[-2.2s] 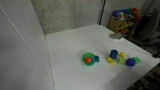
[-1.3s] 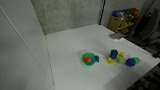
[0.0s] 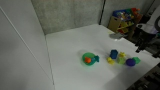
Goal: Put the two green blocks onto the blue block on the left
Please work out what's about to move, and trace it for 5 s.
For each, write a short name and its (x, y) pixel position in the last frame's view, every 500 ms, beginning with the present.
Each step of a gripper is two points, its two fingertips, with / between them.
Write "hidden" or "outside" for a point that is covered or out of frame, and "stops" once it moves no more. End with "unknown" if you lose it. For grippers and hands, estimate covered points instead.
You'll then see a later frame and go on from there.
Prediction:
light green block: (122, 61) (122, 61) (122, 61) (122, 61) (122, 61) (121, 60) (121, 59) (122, 55) (124, 51) (124, 48) (122, 48)
gripper: (136, 47)/(137, 53) (134, 50)/(135, 55) (132, 51)/(133, 57) (126, 54)/(127, 59) (122, 55)/(122, 60) (121, 58)/(121, 63) (120, 59)/(120, 62) (122, 55)/(122, 57) (125, 49)/(124, 52) (125, 47)/(123, 49) (125, 48)/(121, 49)

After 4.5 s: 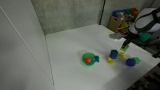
light green block: (124, 48) (122, 48) (119, 48) (116, 49) stops
gripper: (125, 47)/(123, 49) (124, 48)/(121, 49) (121, 48)/(117, 48) (118, 49)/(114, 49) (118, 49)/(113, 49) (119, 47)/(113, 48) (127, 44)/(121, 45) (138, 49)/(131, 49) (144, 55)/(137, 55) (145, 58)/(138, 59) (144, 59)/(137, 61)

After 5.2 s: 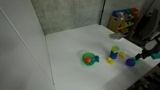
emerald green block: (135, 60) (135, 60) (136, 60) (136, 60) (136, 60) (136, 60) (135, 59) (133, 53) (129, 47) (125, 43) (121, 43)
gripper: (143, 59)/(136, 60) (141, 57)/(134, 58) (141, 57)/(134, 58) (142, 58)/(135, 59) (140, 58)/(134, 59) (139, 60)/(133, 60) (137, 59)/(134, 60) (135, 52)/(132, 53) (131, 46)/(127, 47) (126, 42)/(123, 43) (123, 42)/(119, 43)

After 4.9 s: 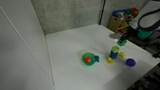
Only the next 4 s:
emerald green block: (122, 42) (120, 43) (118, 44) (118, 45) stops
gripper: (123, 42)/(120, 43) (121, 42)/(118, 44) (120, 44)/(117, 45) (120, 44)/(117, 46) (121, 43)/(115, 46) (122, 40)/(117, 42) (133, 37)/(127, 39) (157, 35)/(151, 37) outside

